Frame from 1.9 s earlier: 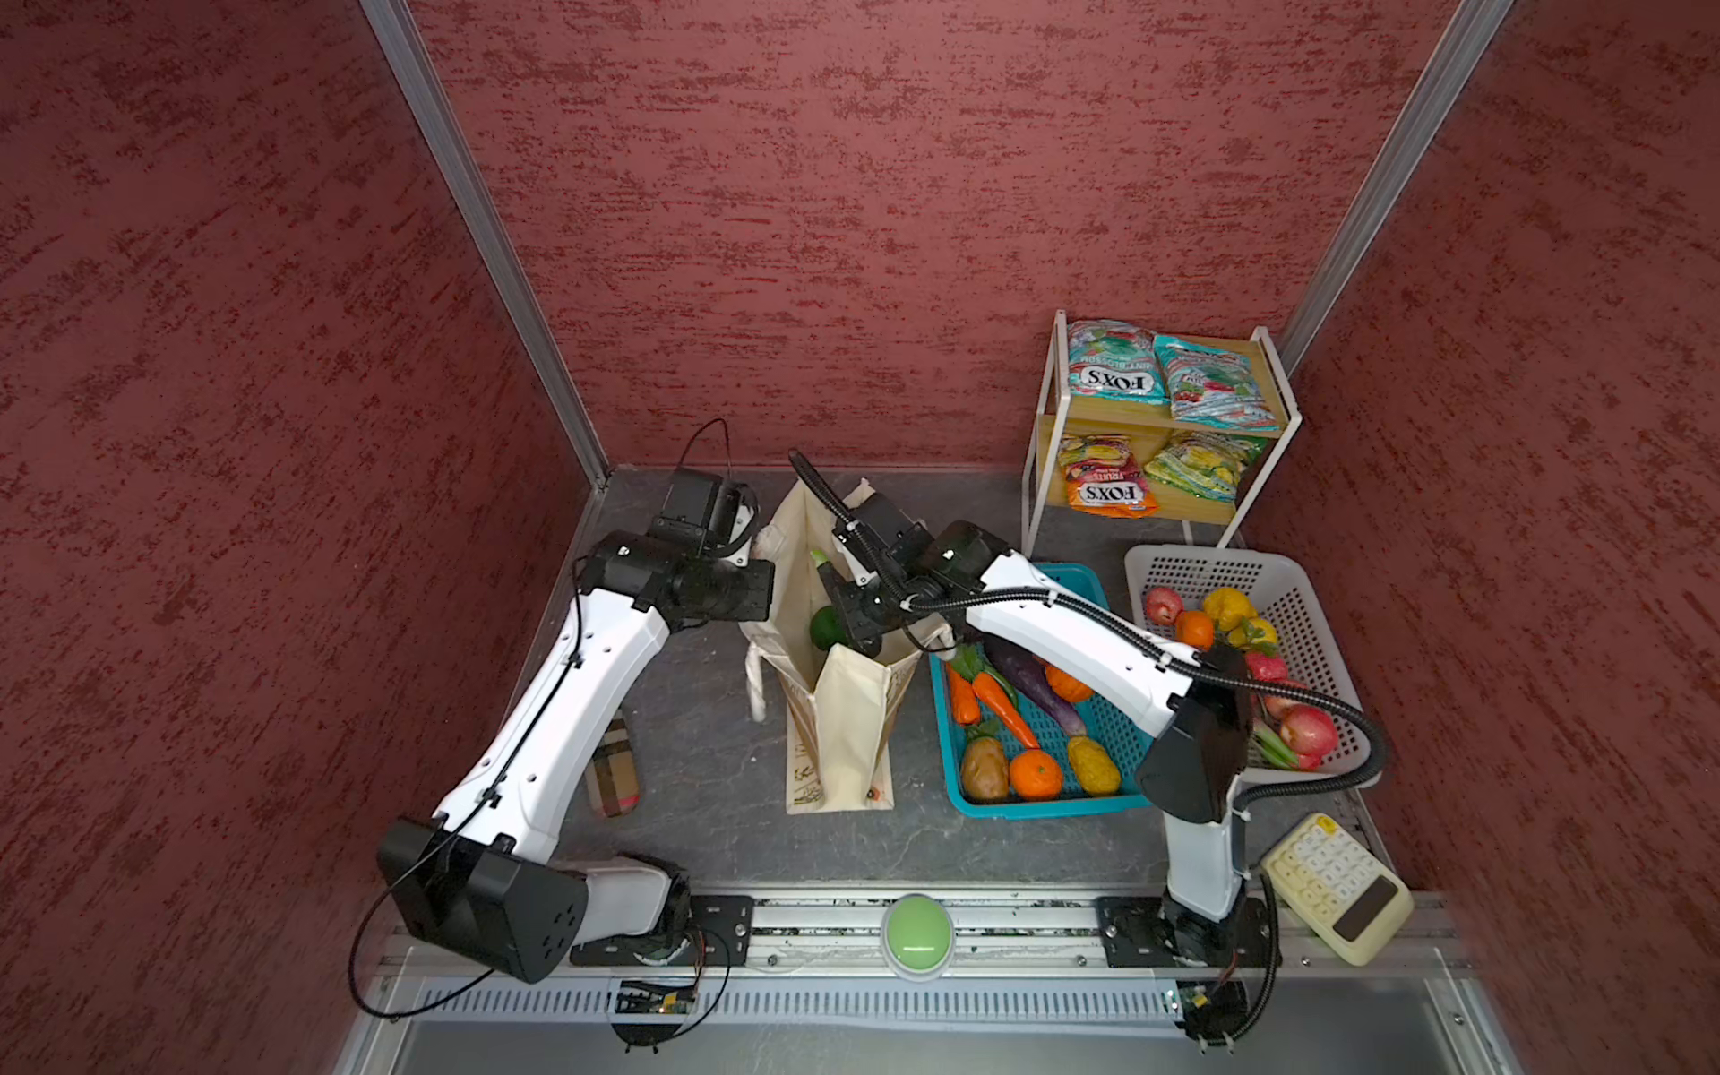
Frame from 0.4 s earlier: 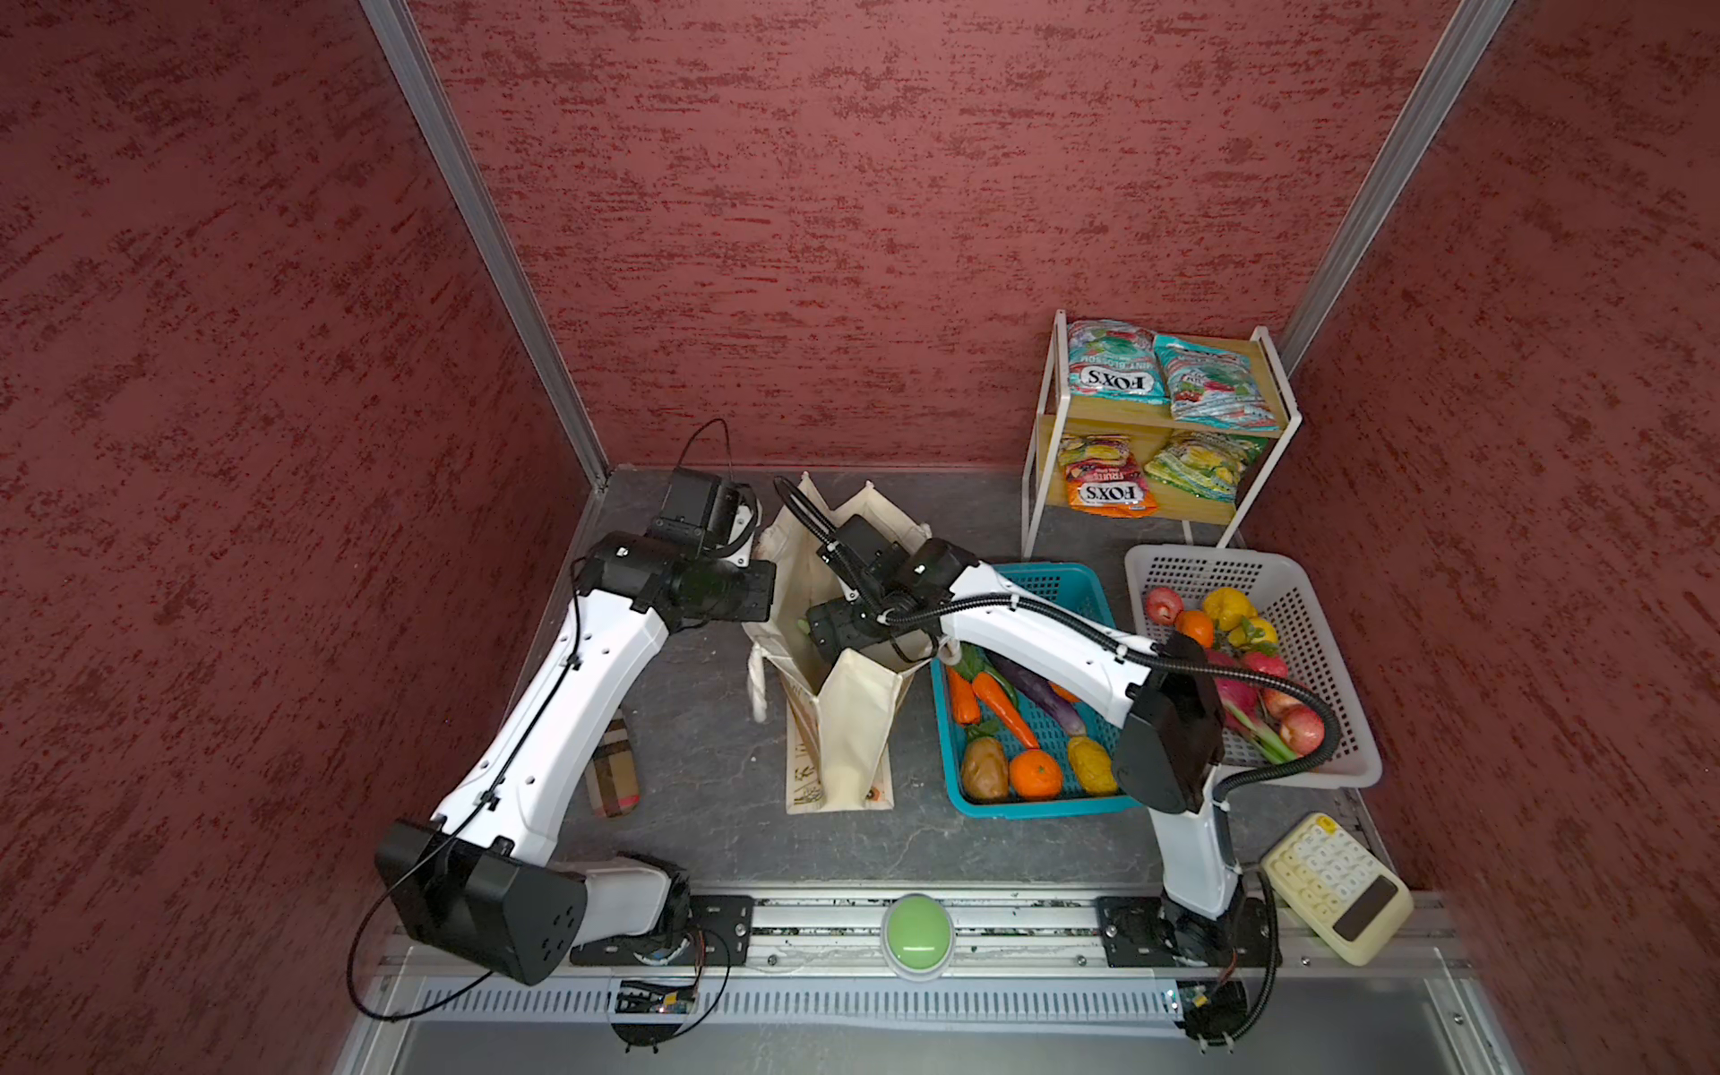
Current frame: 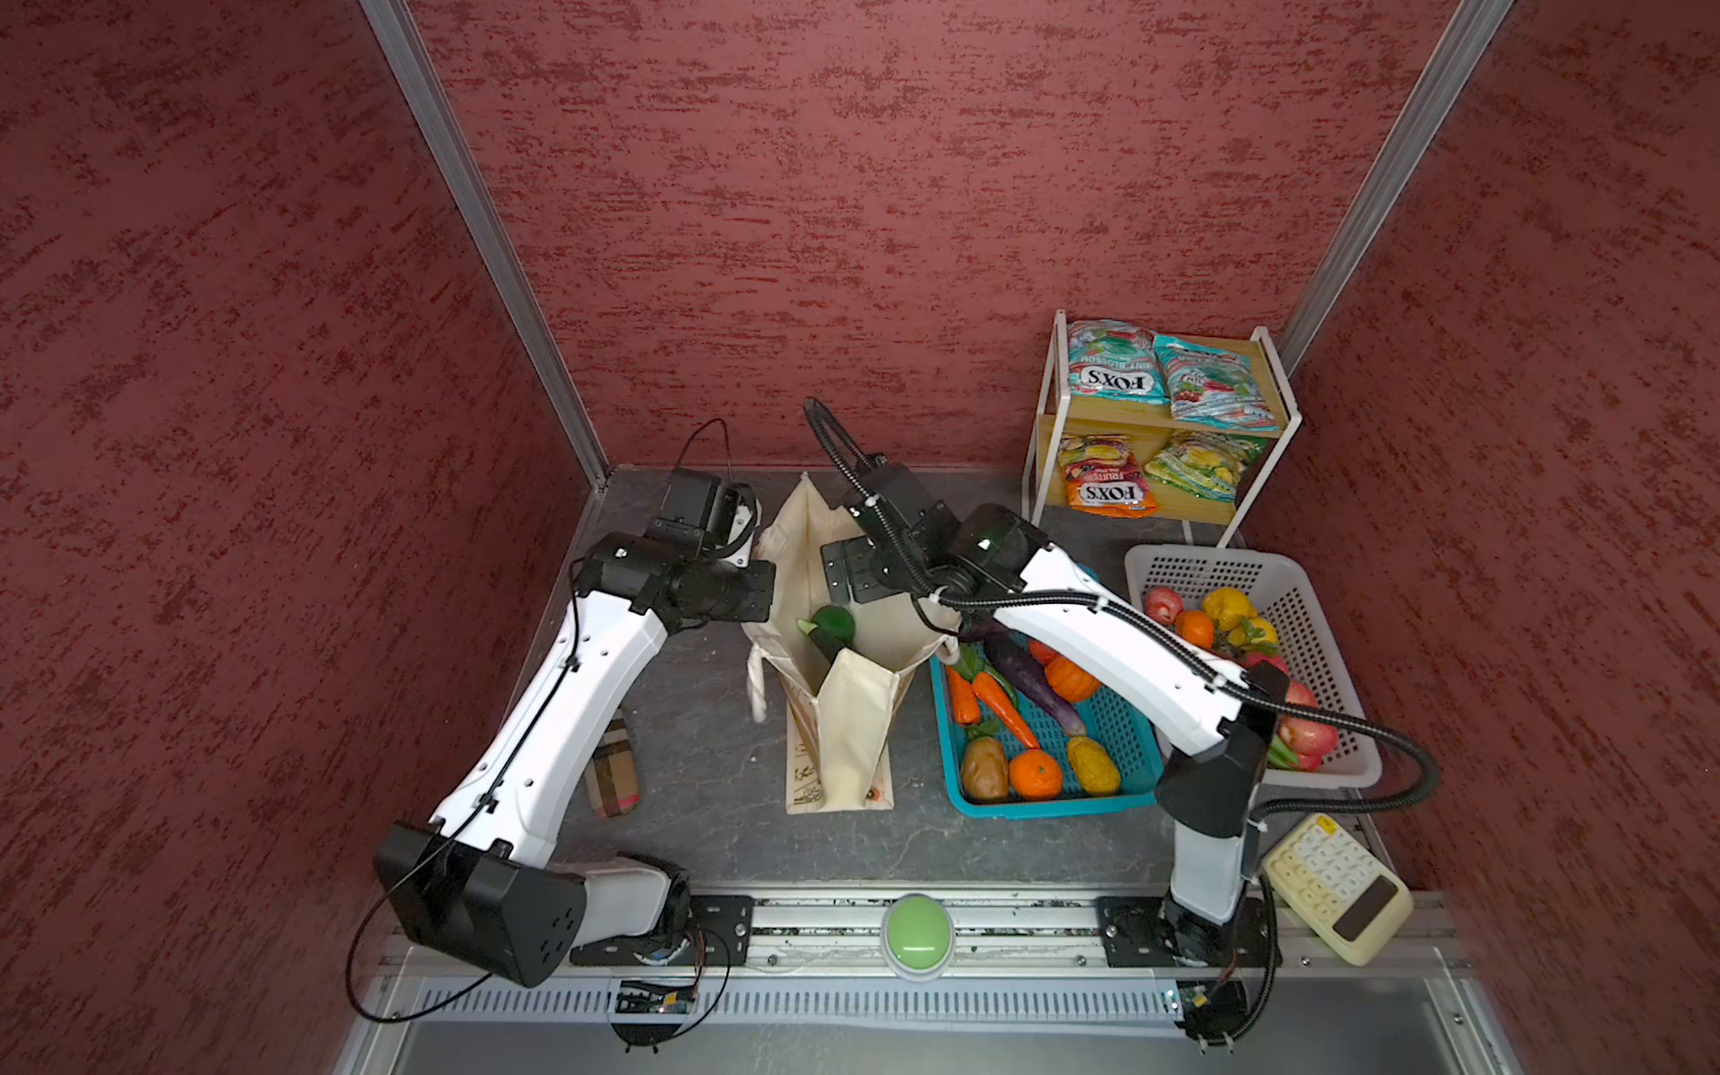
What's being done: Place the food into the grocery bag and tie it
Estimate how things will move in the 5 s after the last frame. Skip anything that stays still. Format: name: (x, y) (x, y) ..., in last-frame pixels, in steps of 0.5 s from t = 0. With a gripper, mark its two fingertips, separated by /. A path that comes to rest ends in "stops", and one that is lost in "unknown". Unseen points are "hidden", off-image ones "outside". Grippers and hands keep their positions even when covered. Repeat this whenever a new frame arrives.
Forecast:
small orange pumpkin: (1070, 677) (1070, 677) (1070, 677) (1070, 677) (1070, 677) (1070, 677) (1070, 677) (1066, 665) (1033, 601) (949, 535) hidden
robot's right gripper: (830, 569)/(900, 551) (985, 524)/(1068, 530) (1049, 587)/(1115, 624) (1047, 652)/(1095, 704) (1056, 657)/(1097, 708) (1056, 656)/(1096, 705) (1053, 660)/(1089, 702) (1057, 654)/(1087, 687) (1024, 573)/(1058, 602) (901, 532)/(943, 544) (814, 580)/(857, 577)

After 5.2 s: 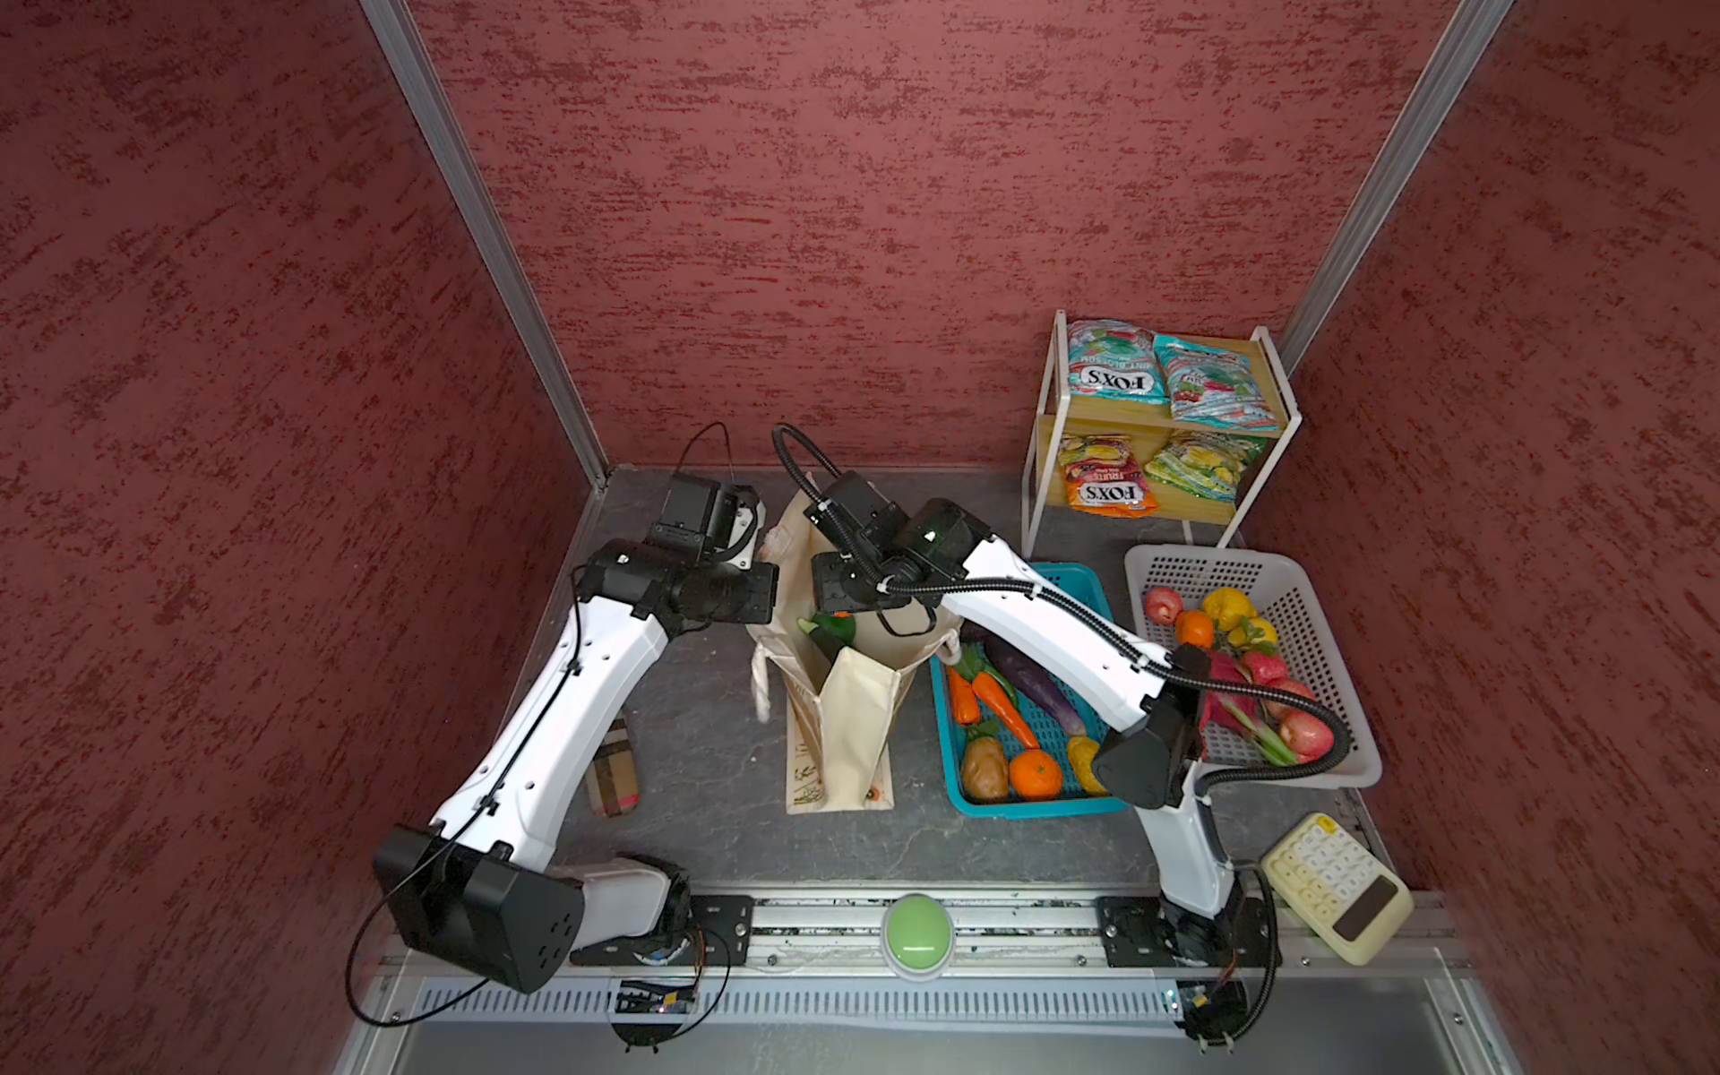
robot's right gripper: (818, 594)/(860, 590) (823, 614)/(864, 607) (806, 620)/(871, 607) (805, 543)/(878, 535) (960, 504)/(1045, 496) (1143, 581)/(1226, 610) (1186, 626)/(1245, 682) (1167, 669)/(1211, 730) (1171, 668)/(1208, 727) (1164, 684)/(1201, 741) (1175, 688)/(1202, 729)

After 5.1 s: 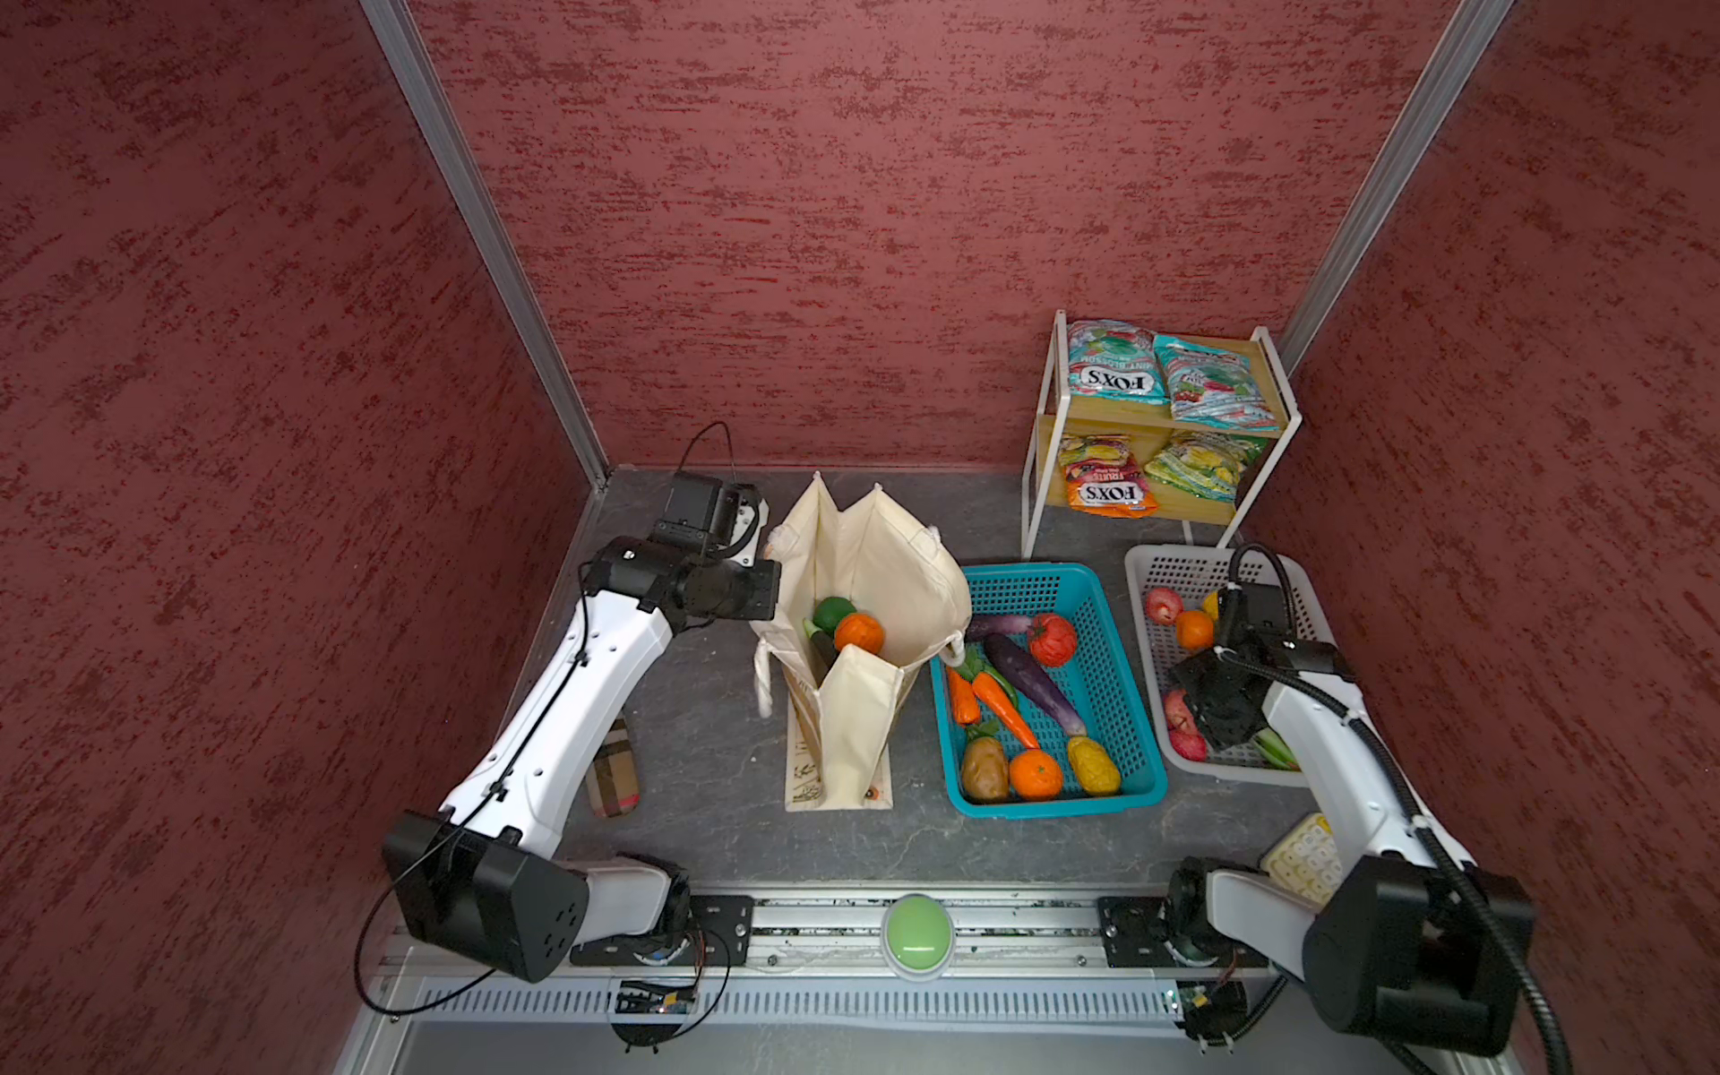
red apple: hidden (1201, 597) (984, 473) (884, 554) (843, 605) (837, 625) (822, 661) stops
robot's right gripper: (1177, 687)/(1203, 727) (1197, 573)/(1217, 613) (973, 453)/(1003, 481) (821, 534)/(862, 546) (829, 596)/(869, 605) (823, 602)/(869, 611) (813, 599)/(877, 612) (825, 520)/(896, 534) (999, 494)/(1084, 510) (1208, 595)/(1261, 647) (1260, 638)/(1311, 703)

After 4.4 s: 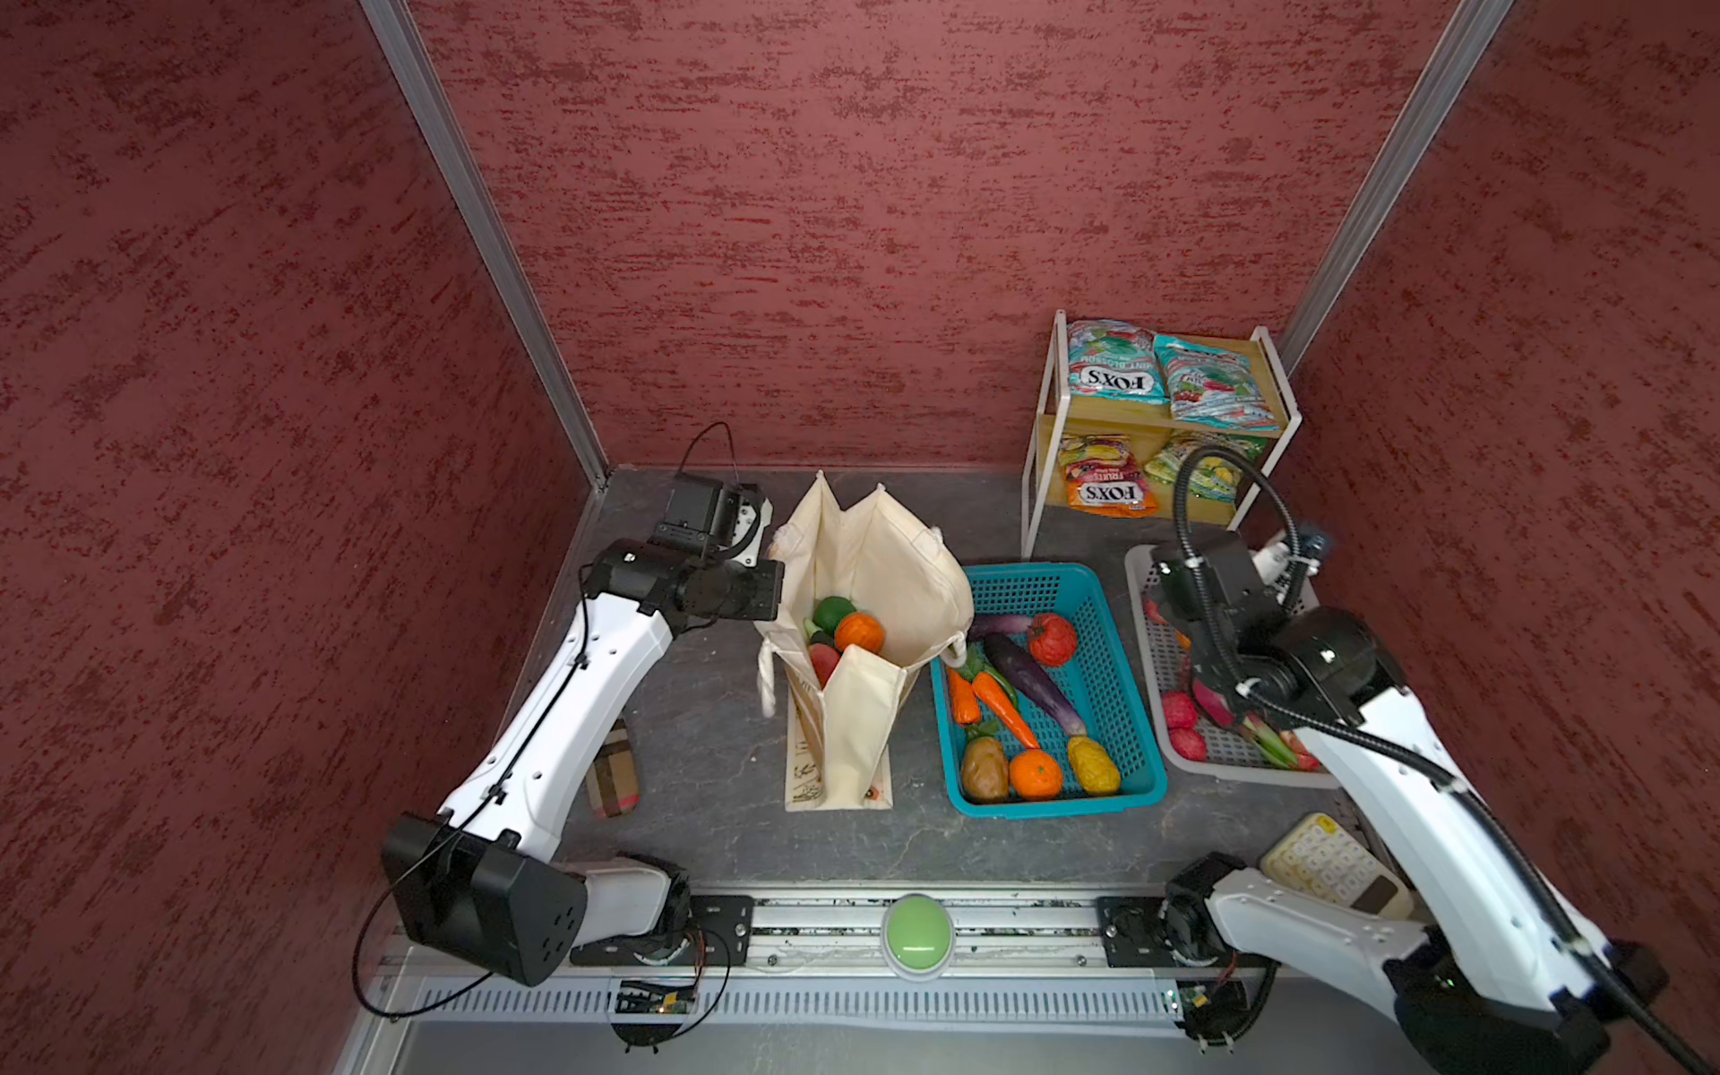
red apple: hidden hidden (1306, 731) (1306, 731) (1306, 731) hidden hidden hidden hidden (1268, 638) (1115, 560)
robot's right gripper: (1181, 574)/(1240, 620) (1251, 629)/(1302, 693) (1317, 665)/(1362, 736) (1310, 683)/(1355, 750) (1298, 682)/(1345, 741) (1284, 694)/(1334, 754) (1280, 700)/(1322, 750) (1285, 704)/(1316, 741) (1287, 677)/(1317, 717) (1264, 607)/(1285, 650) (1155, 517)/(1181, 553)

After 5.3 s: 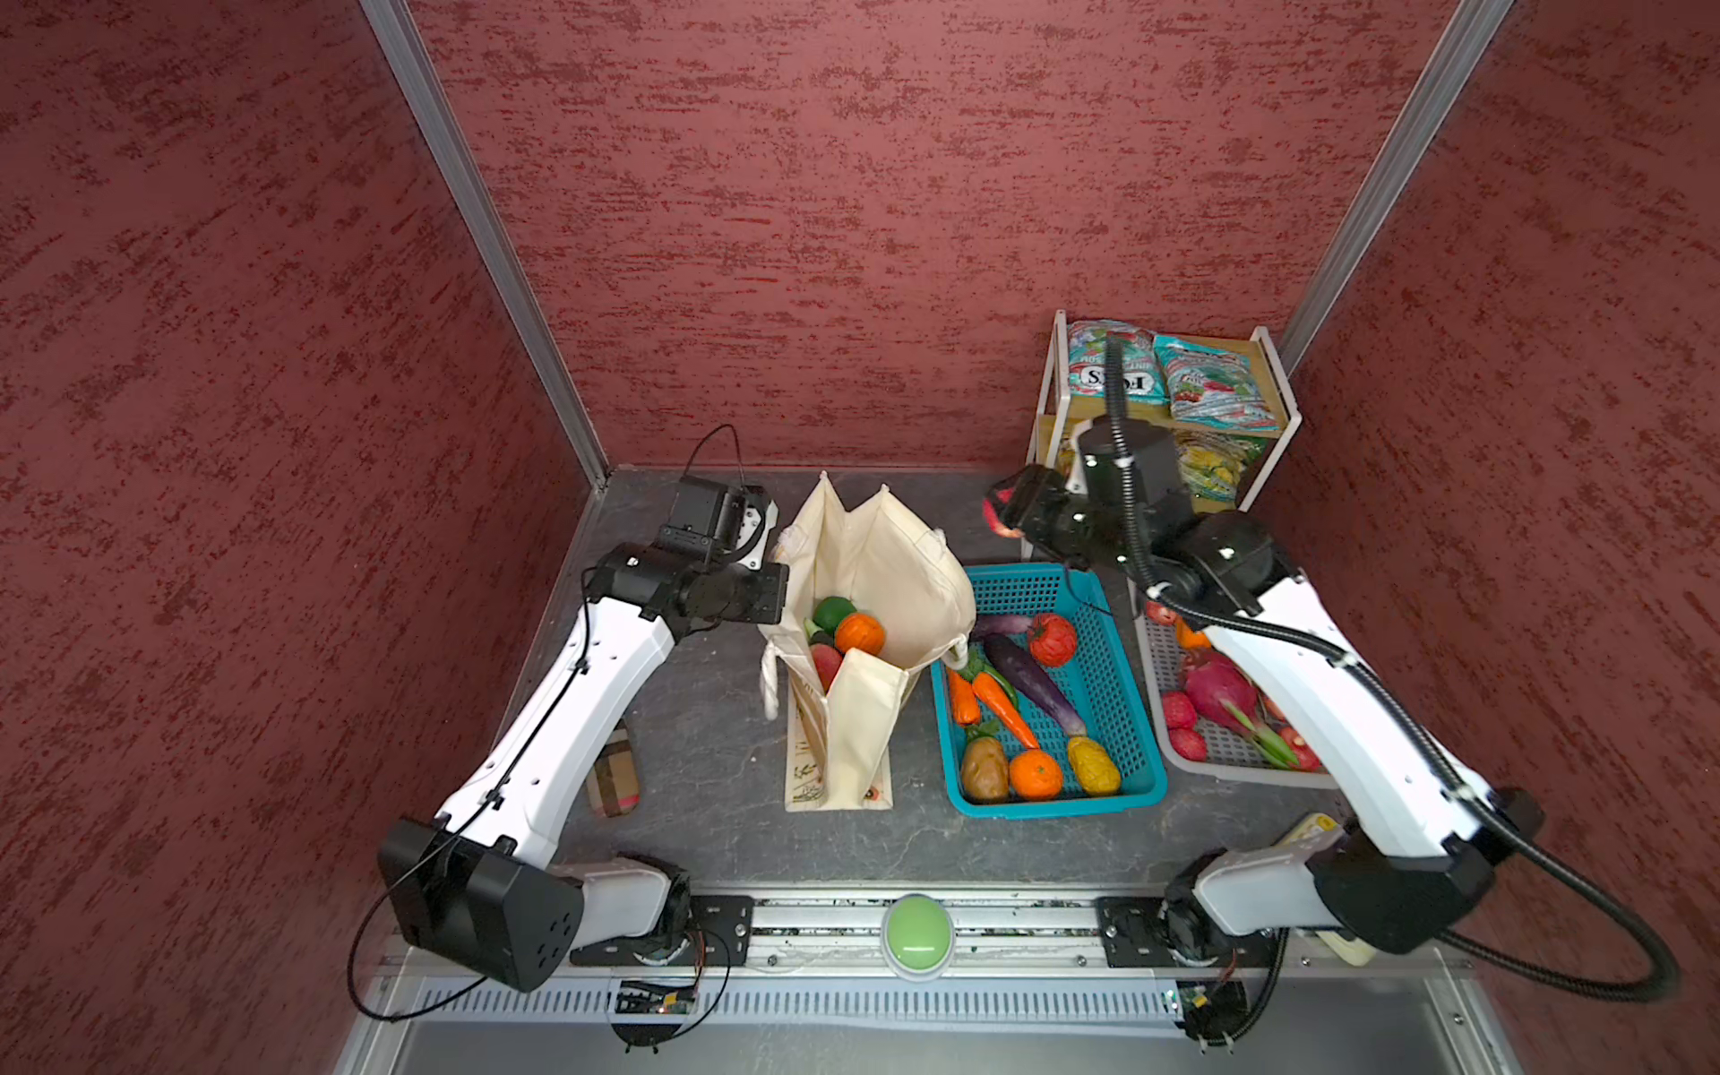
red apple: (1005, 511) hidden hidden hidden (879, 658) stops
robot's right gripper: (986, 494)/(1020, 518) (837, 573)/(876, 583) (821, 604)/(861, 610) (819, 630)/(858, 632) (810, 621)/(875, 622) (867, 511)/(944, 518) (1117, 548)/(1186, 589) (1206, 610)/(1266, 665) (1203, 621)/(1259, 671) (1194, 617)/(1245, 639) (1191, 616)/(1231, 626)

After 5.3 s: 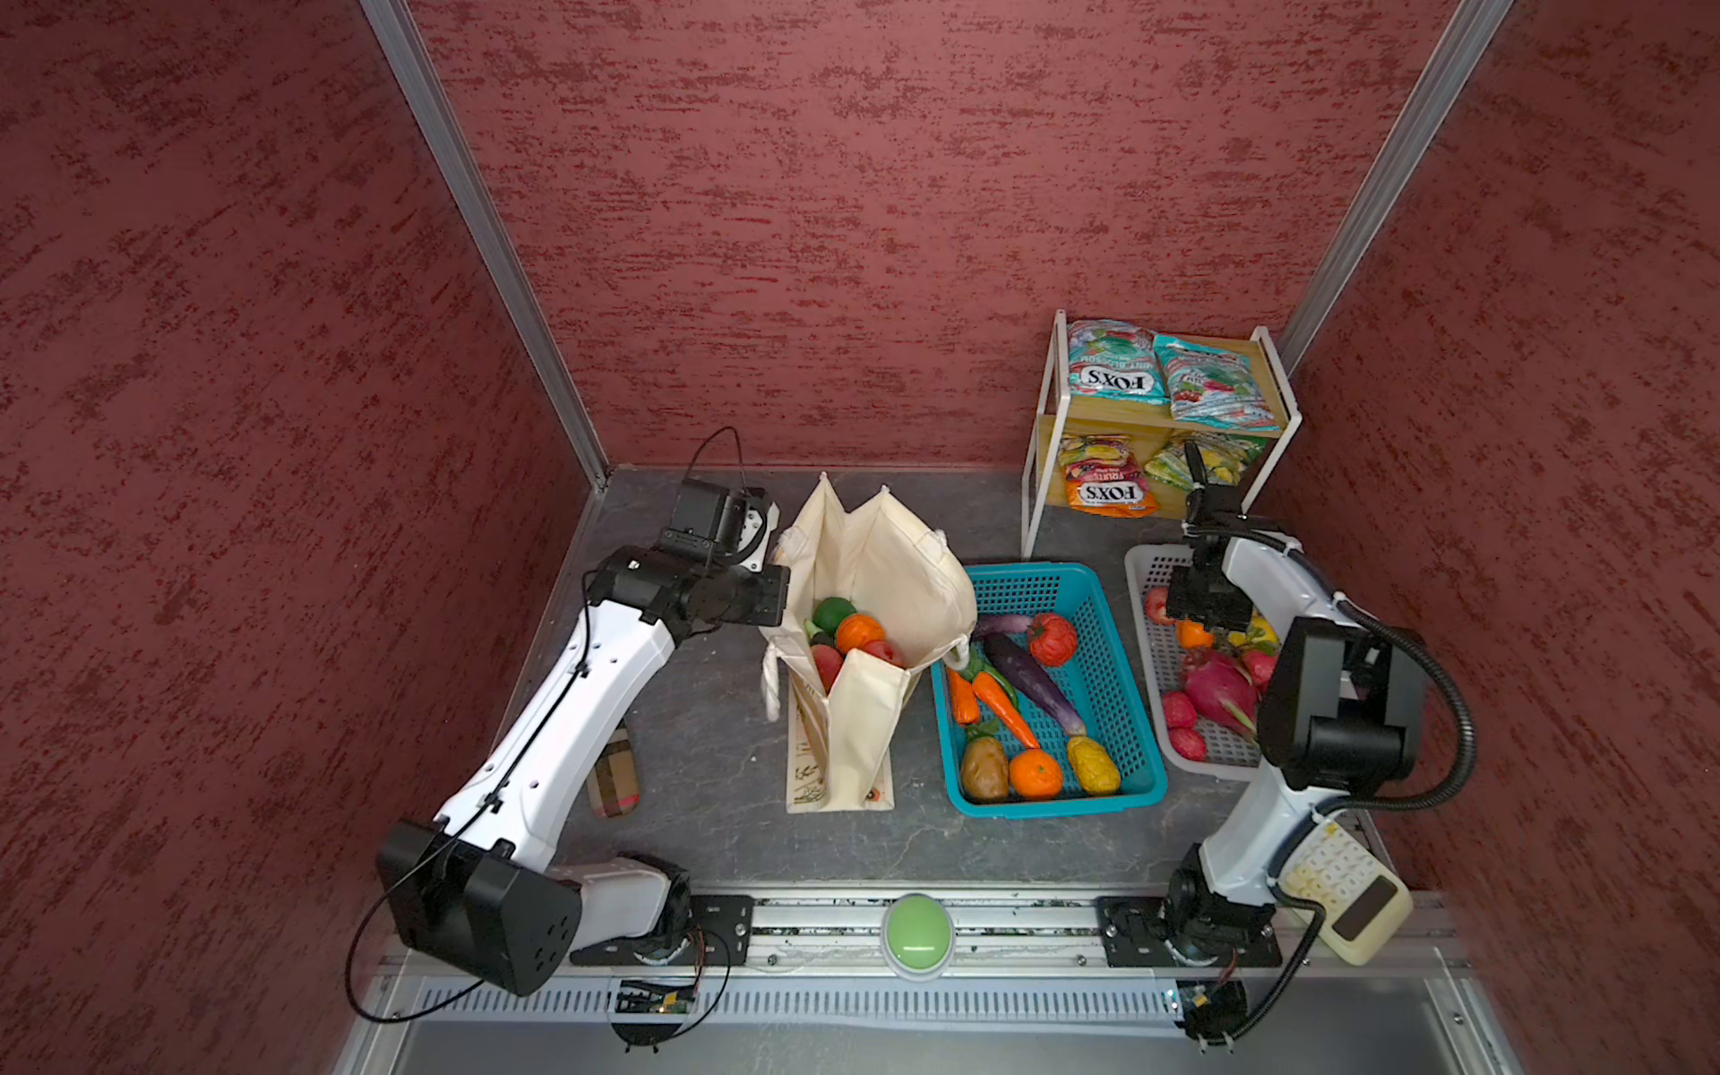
orange: (1193, 629) (1193, 629) (1193, 629) (1160, 574) (1126, 519) (966, 511) (835, 546) (834, 594) (831, 630) (814, 634) (806, 632)
robot's right gripper: (1184, 616)/(1222, 624) (1179, 620)/(1211, 627) (1176, 629)/(1210, 637) (1189, 610)/(1216, 617) (1177, 506)/(1205, 517) (950, 511)/(978, 511) (807, 569)/(836, 561) (817, 613)/(848, 602) (828, 616)/(858, 607) (809, 634)/(858, 616) (821, 553)/(891, 527)

